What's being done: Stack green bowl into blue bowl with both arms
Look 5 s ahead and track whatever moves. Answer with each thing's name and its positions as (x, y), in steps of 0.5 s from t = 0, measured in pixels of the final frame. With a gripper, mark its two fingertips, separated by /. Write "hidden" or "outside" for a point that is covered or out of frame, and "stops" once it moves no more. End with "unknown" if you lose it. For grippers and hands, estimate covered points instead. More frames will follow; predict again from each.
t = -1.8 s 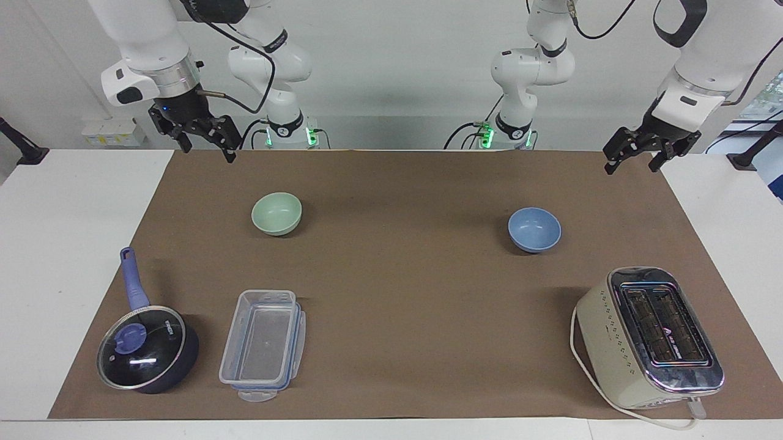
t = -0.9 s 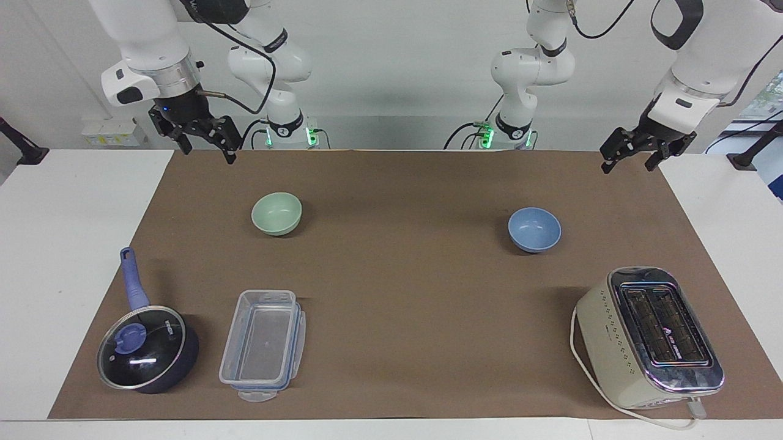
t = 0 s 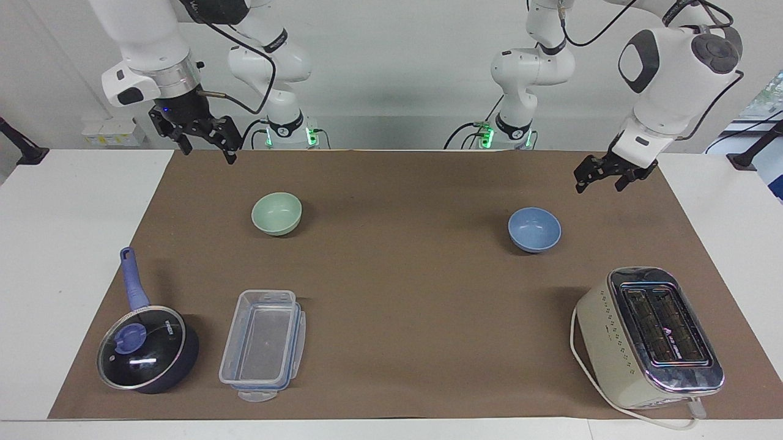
blue bowl: (535, 230) (535, 230) (535, 230) (532, 230) (522, 229) (525, 223) (538, 211) (532, 207) (486, 210) (440, 212) (420, 208)
robot's left gripper: (579, 191)/(616, 188) (561, 209)/(595, 207) (537, 220)/(569, 220) (528, 227)/(558, 226) (532, 230)/(539, 230) (541, 228)/(543, 228) (559, 212)/(562, 212) (554, 210)/(556, 210) (506, 217)/(508, 217) (459, 218)/(461, 219) (436, 213)/(438, 213)

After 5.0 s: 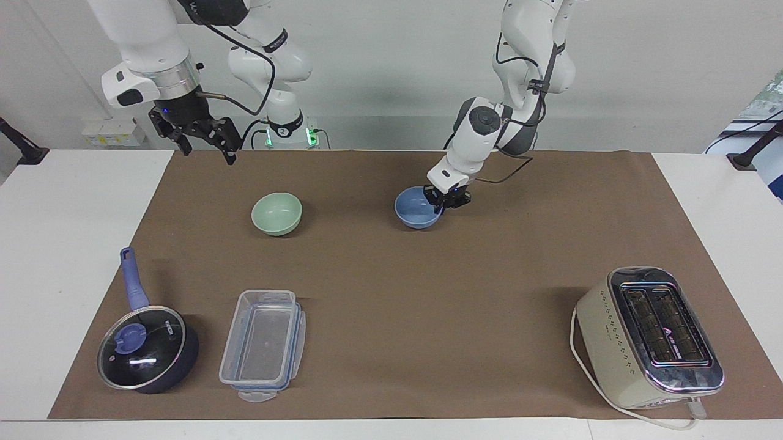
green bowl: (276, 214) (276, 214) (276, 214) (276, 214) (276, 214) (276, 214) (276, 214) (276, 214) (282, 214) (303, 205) (351, 192)
robot's left gripper: (436, 213)/(439, 213) (442, 219)/(469, 222) (495, 232)/(524, 229) (556, 219)/(591, 220) (583, 192)/(624, 192) (588, 185)/(630, 185) stops
robot's right gripper: (190, 153)/(231, 161) (190, 153)/(231, 161) (190, 153)/(231, 162) (190, 167)/(230, 174) (208, 188)/(245, 195) (232, 206)/(264, 211) (234, 210)/(265, 212) (242, 212)/(266, 212) (258, 213)/(267, 213) (272, 205)/(273, 205) (328, 190)/(330, 190)

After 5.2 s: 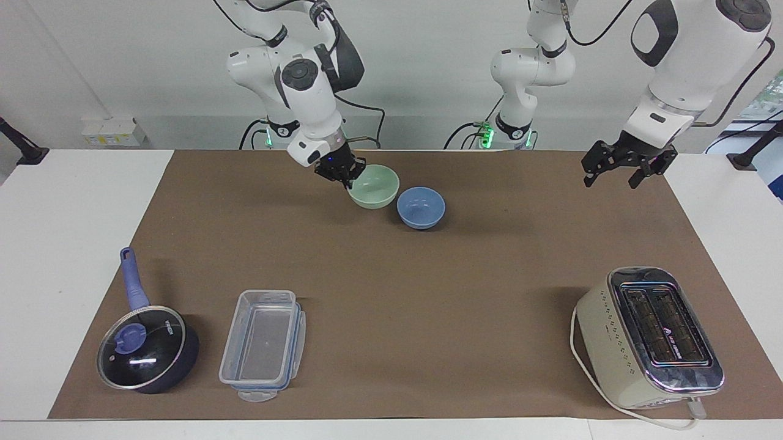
green bowl: (373, 187) (408, 193) (421, 196) (423, 195) (422, 198) stops
robot's right gripper: (346, 187)/(348, 187) (383, 193)/(384, 193) (394, 197)/(395, 197) (398, 194)/(399, 194) (398, 198)/(399, 198) (398, 201)/(399, 201) (396, 201)/(399, 201) (380, 194)/(396, 195) (306, 187)/(338, 189) (215, 174)/(255, 178) (192, 150)/(235, 156)

